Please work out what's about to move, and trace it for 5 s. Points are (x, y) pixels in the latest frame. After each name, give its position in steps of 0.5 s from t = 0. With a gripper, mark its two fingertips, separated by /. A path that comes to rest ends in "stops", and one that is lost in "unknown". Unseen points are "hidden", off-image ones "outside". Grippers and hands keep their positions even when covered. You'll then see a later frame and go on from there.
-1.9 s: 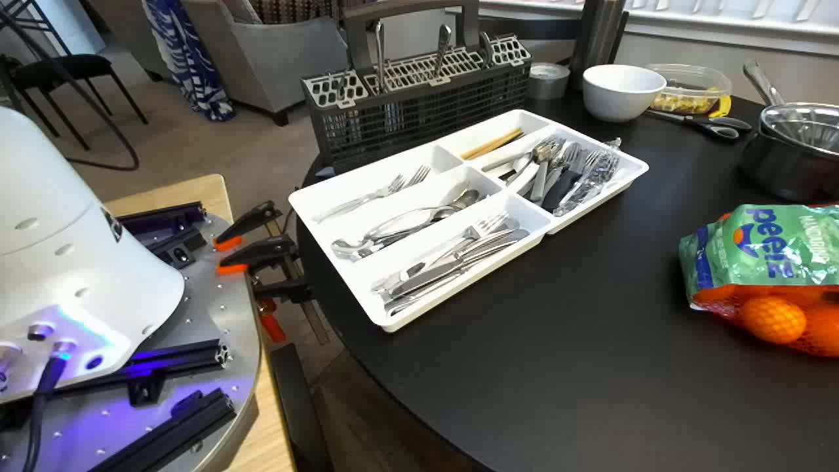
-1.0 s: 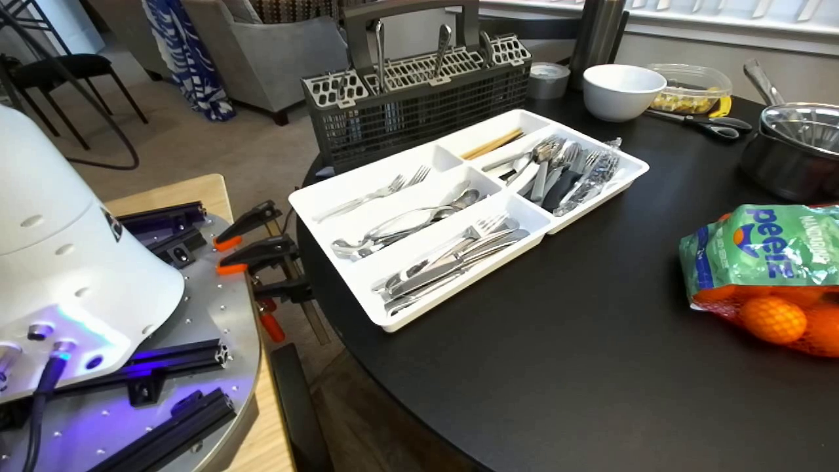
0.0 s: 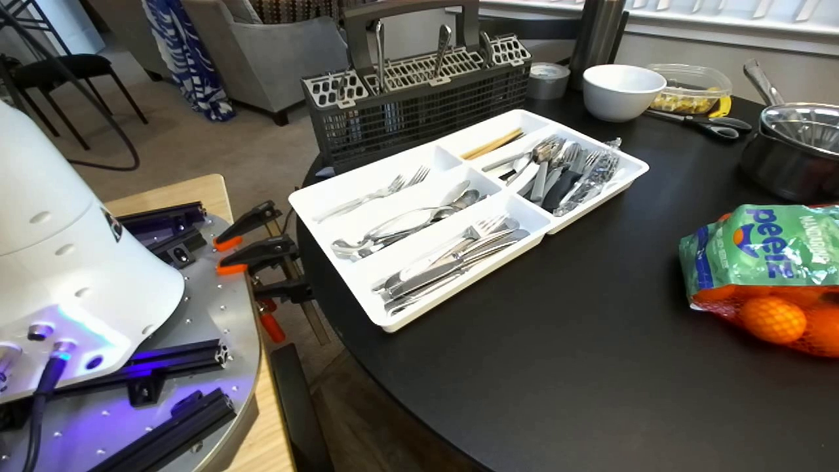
silver table knife: (383, 76) (383, 76) (383, 76) (383, 76) (383, 76) (383, 76) (383, 76) (383, 76) (376, 67) (367, 44) (358, 22)
gripper: outside (406, 1)/outside (402, 30)/(342, 25) (408, 29)/(352, 27) (404, 34)/(348, 27) (400, 38)/(345, 26) (401, 36)/(363, 30) (388, 40)/(377, 38) (378, 37)/(374, 36) outside outside

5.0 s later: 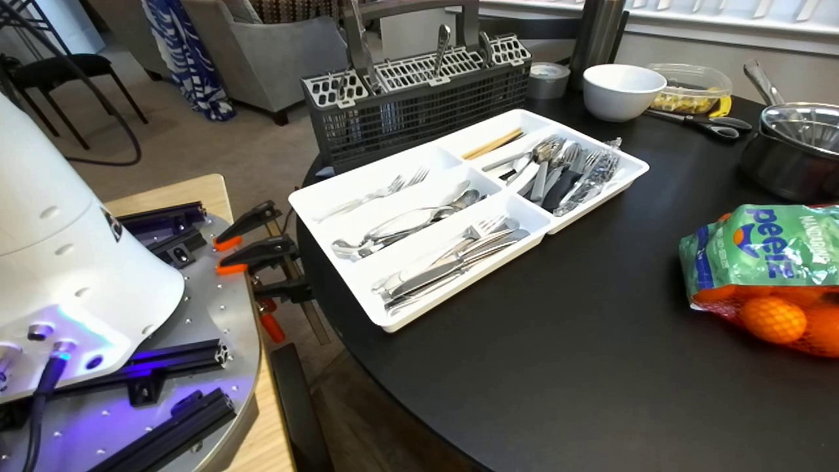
silver table knife: (358, 22) (339, 9) (358, 46) (379, 86) (400, 134) (416, 173) (429, 219) (443, 244) (452, 260) stops
gripper: outside outside outside outside (444, 57)/(441, 56) (462, 103)/(459, 102) (477, 155)/(474, 153) (488, 175)/(478, 168) (517, 153)/(486, 138) (485, 49)/(441, 46) outside

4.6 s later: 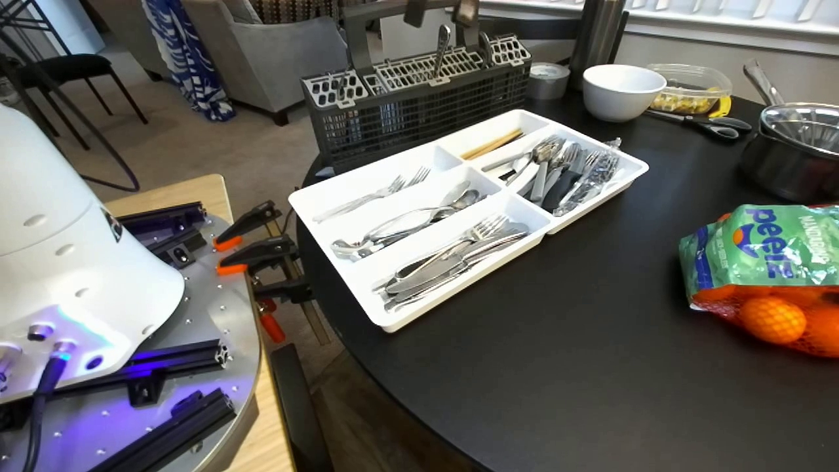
gripper: (462, 29)/(418, 29) outside outside outside (423, 12)/(359, 8) (441, 4)/(381, 24) outside/(385, 18) (437, 3)/(378, 18) (400, 6)/outside (372, 43)/(314, 23) (367, 72)/(313, 48)

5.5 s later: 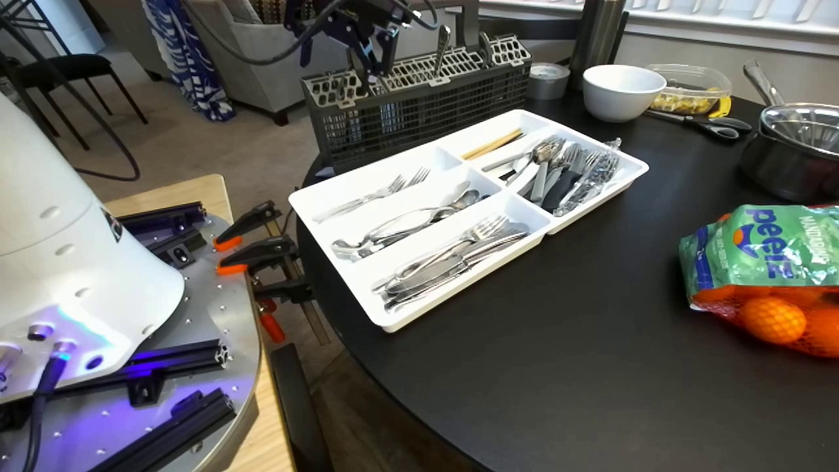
silver fork: (349, 118) (349, 118) (348, 118) (347, 117) (344, 112) (340, 101) (334, 80) (327, 56) (325, 34) (341, 38) (364, 80)
gripper: (360, 93)/(307, 67) (365, 86)/(316, 63) (352, 83)/(328, 72) (338, 77)/(335, 76) (332, 69)/(331, 68) (328, 55)/(327, 54) (316, 34)/(315, 34) outside outside outside (350, 12)/(349, 11)

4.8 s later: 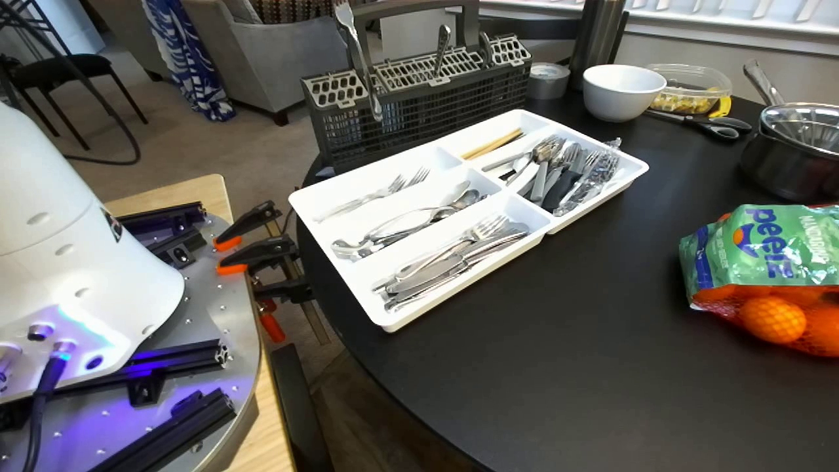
silver fork: (359, 59) (369, 108) (343, 118) (317, 132) (320, 151) (344, 162) (365, 175) (379, 190) stops
gripper: outside (361, 48)/(360, 47) (343, 59)/(342, 57) (323, 74)/(322, 73) (329, 92)/(328, 91) (338, 104)/(337, 102) (359, 121)/(349, 106) (390, 125)/(362, 91) (410, 69)/(357, 39) (422, 48)/(357, 35) (446, 16)/(381, 25)

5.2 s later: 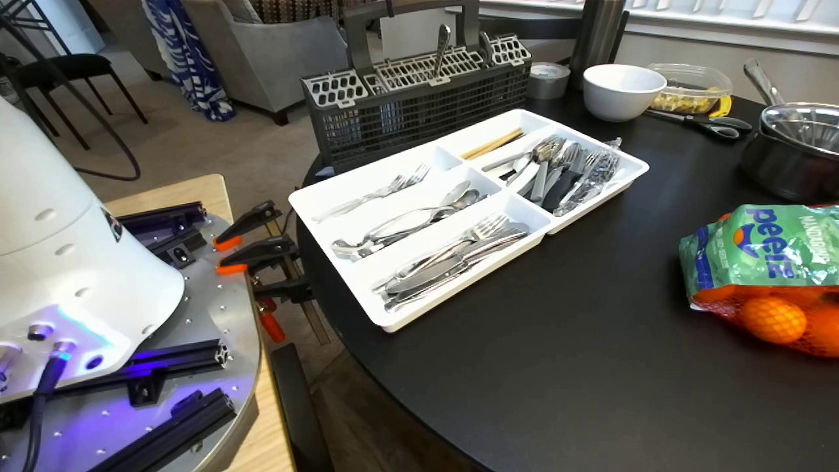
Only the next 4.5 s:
silver spoon: (438, 69) (438, 69) (438, 69) (438, 69) (438, 69) (438, 69) (438, 69) (439, 69) (439, 61) (435, 49)
gripper: (457, 2)/(395, 17) outside/(397, 14) outside/(413, 5) (455, 31)/(409, 35) (453, 45)/(410, 47) (462, 38)/(421, 47) (455, 46)/(424, 52) (447, 52)/(435, 54) (443, 47)/(439, 48) (439, 21)/(435, 22)

